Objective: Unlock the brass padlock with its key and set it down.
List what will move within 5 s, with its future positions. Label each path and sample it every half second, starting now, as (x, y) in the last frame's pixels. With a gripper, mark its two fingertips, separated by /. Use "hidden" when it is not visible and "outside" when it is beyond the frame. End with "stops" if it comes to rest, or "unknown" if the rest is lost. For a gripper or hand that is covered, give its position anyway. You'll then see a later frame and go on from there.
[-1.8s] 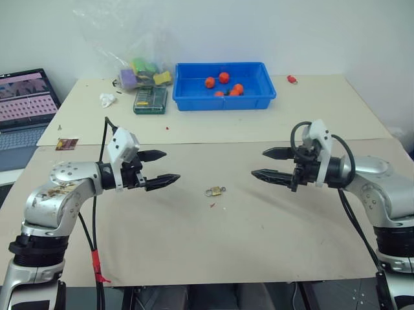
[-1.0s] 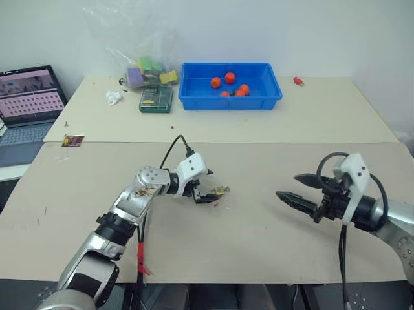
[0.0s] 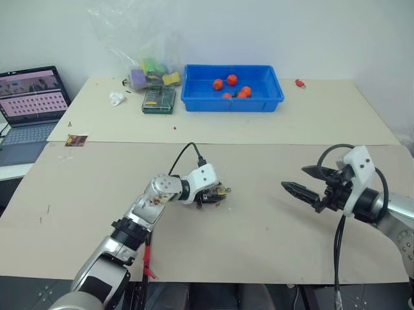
brass padlock: (220, 191) (219, 191) (218, 190) (219, 193) (222, 195) (223, 191) (223, 183) (221, 180) (220, 179) (221, 181) (224, 182)
small silver key: (228, 190) (228, 189) (228, 188) (229, 191) (231, 193) (232, 188) (232, 180) (230, 178) (230, 177) (232, 179) (234, 181)
left gripper: (221, 183)/(226, 196) (221, 184)/(225, 195) (222, 184)/(223, 194) (224, 186)/(224, 196) (227, 188)/(227, 198) (228, 185)/(228, 193) (228, 177)/(228, 184) (225, 173)/(227, 183) (224, 172)/(225, 184) (225, 175)/(226, 186) (228, 176)/(227, 188)
right gripper: (301, 169)/(281, 183) (274, 176)/(257, 190) (246, 183)/(233, 196) (233, 187)/(224, 198) (232, 190)/(228, 194) (232, 186)/(230, 188) (232, 177)/(230, 179) (231, 177)/(227, 181) (232, 178)/(224, 184) (228, 178)/(221, 183) (227, 183)/(221, 188)

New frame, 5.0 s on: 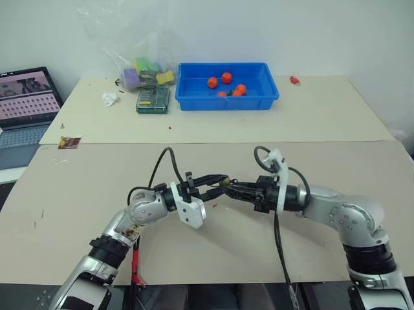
brass padlock: (224, 182) (223, 185) (224, 185) (226, 184) (226, 184) (226, 185) (227, 185) (229, 186) (232, 187) (235, 187) (238, 187)
left gripper: (228, 176)/(227, 188) (228, 180)/(227, 192) (230, 179)/(228, 192) (232, 179)/(230, 192) (232, 179)/(231, 192) (232, 180)/(232, 192) (230, 178)/(230, 189) (228, 179)/(227, 185) (225, 179)/(224, 181) (227, 182)/(226, 184) (229, 184)/(229, 187)
right gripper: (227, 183)/(221, 188) (227, 185)/(223, 190) (226, 185)/(220, 190) (224, 184)/(218, 189) (224, 184)/(220, 188) (224, 184)/(222, 187) (226, 185)/(223, 187) (229, 186)/(226, 189) (232, 187)/(229, 189) (235, 187)/(232, 190) (238, 188)/(235, 191)

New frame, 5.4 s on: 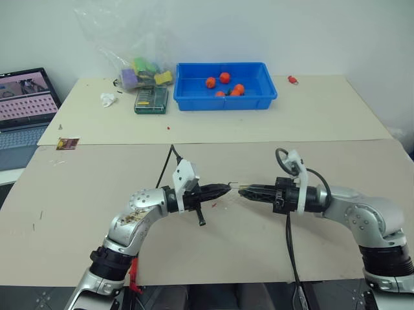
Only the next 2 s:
brass padlock: (241, 187) (240, 188) (232, 198) (227, 212) (230, 215)
left gripper: (231, 187)/(231, 189) (222, 185)/(224, 193) (205, 176)/(215, 198) (200, 170)/(214, 200) (203, 172)/(217, 201)
right gripper: (240, 189)/(238, 192) (240, 190)/(238, 194) (234, 199)/(232, 202) (244, 204)/(241, 210) (289, 191)/(288, 210)

